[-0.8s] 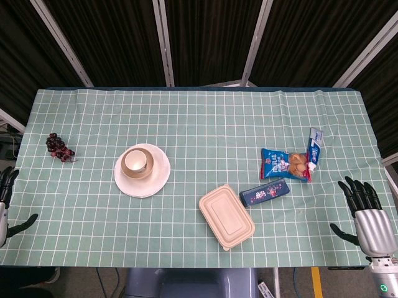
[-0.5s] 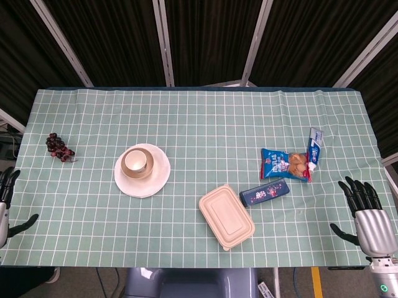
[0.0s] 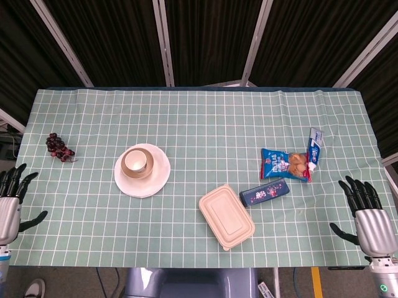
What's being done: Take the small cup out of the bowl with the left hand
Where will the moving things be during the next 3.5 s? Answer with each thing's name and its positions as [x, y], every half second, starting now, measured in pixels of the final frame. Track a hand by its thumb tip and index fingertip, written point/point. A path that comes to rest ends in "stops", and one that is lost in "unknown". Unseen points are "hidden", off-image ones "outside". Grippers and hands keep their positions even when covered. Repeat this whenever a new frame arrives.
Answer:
small white cup: [136, 161] [136, 161] [136, 161] [136, 160] [131, 160] [120, 179] [118, 207] [121, 212]
left robot hand: [47, 212]/[37, 173] [86, 188]/[84, 165] [116, 173]/[118, 160] [126, 171]/[128, 162] [124, 172]/[125, 167] [112, 191]/[113, 186] [107, 218]/[110, 213] [112, 222]/[114, 218]
right robot hand: [331, 224]/[340, 181] [333, 223]/[344, 180] [336, 221]/[348, 178] [338, 220]/[351, 176] [338, 221]/[350, 177] [335, 222]/[347, 178] stops

